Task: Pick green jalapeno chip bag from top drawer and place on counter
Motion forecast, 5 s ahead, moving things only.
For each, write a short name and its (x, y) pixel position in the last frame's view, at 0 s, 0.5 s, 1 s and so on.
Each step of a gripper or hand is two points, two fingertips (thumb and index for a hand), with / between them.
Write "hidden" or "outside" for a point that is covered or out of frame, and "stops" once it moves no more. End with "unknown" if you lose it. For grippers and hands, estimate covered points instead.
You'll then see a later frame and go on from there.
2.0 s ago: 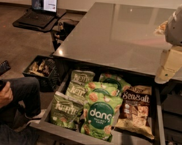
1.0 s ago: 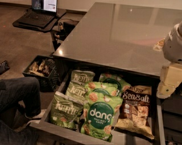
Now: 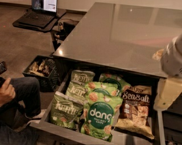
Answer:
robot gripper: (158, 109)/(153, 58) (151, 121)/(148, 73) (150, 126)/(147, 79) (145, 127)/(143, 83) (140, 126)/(139, 88) (138, 123)/(137, 89) (135, 120)/(135, 91) (136, 122)/(136, 93) (137, 125)/(138, 96) (140, 128)/(140, 101) (142, 128)/(141, 107)
human hand: (9, 78)/(12, 86) outside outside (3, 86)/(6, 94) (7, 91)/(11, 97) (9, 94)/(11, 100) (10, 97)/(12, 103) (11, 103)/(15, 107) (9, 112)/(18, 109) (12, 112)/(20, 111) (11, 109)/(18, 108)

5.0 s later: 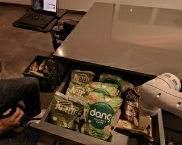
brown Sea Salt chip bag: (136, 112) (137, 113) (138, 113) (138, 112) (140, 110) (142, 110) (145, 109) (150, 109) (154, 108) (158, 112) (168, 121)
robot gripper: (142, 128)/(141, 107) (142, 127)/(141, 114) (142, 124)/(142, 118) (143, 123)/(142, 117) (144, 118)/(144, 113) (147, 116)/(146, 112) (150, 115)/(150, 111) (155, 114)/(154, 109) (160, 112)/(159, 108) (164, 118)/(163, 113) (175, 131)/(175, 125)
human hand: (11, 109)/(18, 108) (6, 102)/(13, 102) (2, 88)/(9, 93) outside outside outside outside outside outside outside outside

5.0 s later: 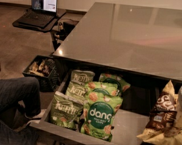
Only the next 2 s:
brown Sea Salt chip bag: (168, 121) (165, 122) (161, 124) (157, 127) (152, 130)
robot gripper: (175, 131)/(175, 125) (172, 131)/(171, 125) (168, 135)/(168, 128) (165, 140)/(164, 133) (161, 144)/(160, 137)

